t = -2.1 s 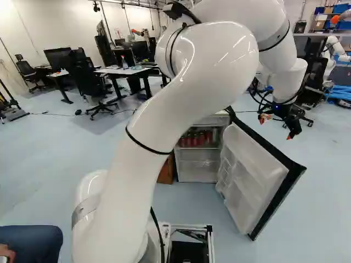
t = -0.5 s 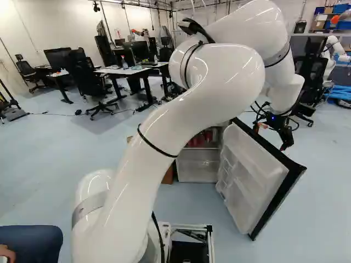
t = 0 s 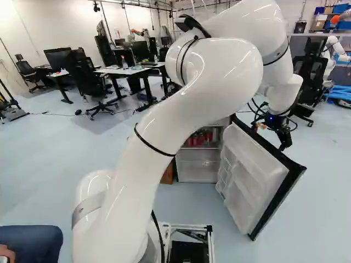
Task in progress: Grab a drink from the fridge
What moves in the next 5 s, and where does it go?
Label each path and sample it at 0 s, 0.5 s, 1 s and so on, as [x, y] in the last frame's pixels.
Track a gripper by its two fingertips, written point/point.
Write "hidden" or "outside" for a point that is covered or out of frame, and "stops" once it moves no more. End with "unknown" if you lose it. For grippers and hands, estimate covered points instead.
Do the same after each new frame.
black mini fridge door: [257, 176] [251, 178] [244, 179] [231, 178] [219, 175] [212, 171] [208, 170] [204, 168] [202, 165] [201, 162] [200, 158]
black gripper with orange fingertips: [253, 135]/[278, 152] [251, 135]/[275, 153] [247, 136]/[271, 154] [242, 138]/[265, 156] [236, 140]/[259, 157] [228, 141]/[251, 159] [220, 143]/[242, 160] [211, 145]/[232, 161] [203, 145]/[224, 160] [196, 143]/[217, 156] [188, 141]/[210, 153]

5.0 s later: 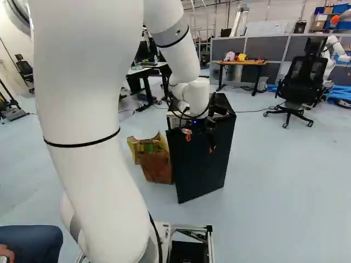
black mini fridge door: [200, 158] [200, 156] [200, 153] [200, 151] stops
black gripper with orange fingertips: [188, 141]/[210, 153] [183, 137]/[205, 146] [179, 132]/[201, 140] [178, 129]/[198, 137] [177, 127]/[198, 134] [178, 126]/[199, 132] [180, 124]/[200, 129] [180, 123]/[201, 129] [180, 123]/[200, 128] [178, 124]/[200, 129] [175, 125]/[198, 129]

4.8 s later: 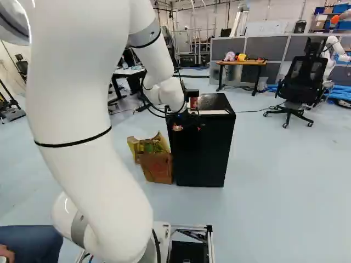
black gripper with orange fingertips: [176, 125]/[199, 130] [174, 125]/[197, 127] [173, 120]/[197, 120] [174, 113]/[198, 113] [175, 109]/[199, 109] [177, 105]/[200, 105] [179, 103]/[201, 103] [181, 103]/[202, 103] [182, 103]/[204, 103] stops

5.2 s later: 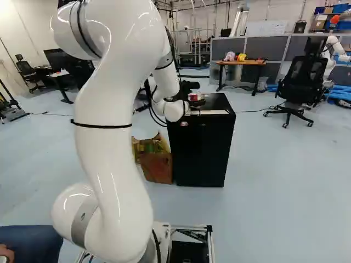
red soda can: [194, 100] [194, 100] [194, 100] [194, 100] [195, 98] [194, 95] [194, 93] [193, 92] [189, 94] [183, 96] [175, 105]
black gripper with orange fingertips: [184, 100]/[204, 100] [185, 100]/[205, 100] [187, 100]/[203, 100] [188, 100]/[201, 100] [189, 98]/[200, 98] [189, 95]/[200, 95] [188, 93]/[200, 93] [188, 92]/[199, 92] [184, 94]/[195, 94] [177, 96]/[189, 96] [170, 105]/[182, 105]

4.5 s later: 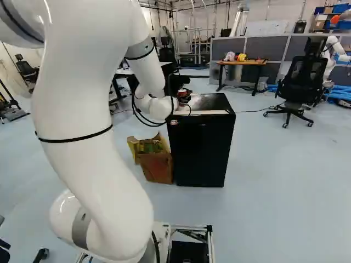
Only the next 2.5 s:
red soda can: [183, 96] [175, 105] [168, 114] [161, 123] [160, 125] [159, 128]
black gripper with orange fingertips: [177, 96]/[189, 96] [170, 105]/[182, 105] [162, 114]/[175, 114] [155, 123]/[168, 123] [153, 125]/[167, 125] [152, 128]/[166, 127]

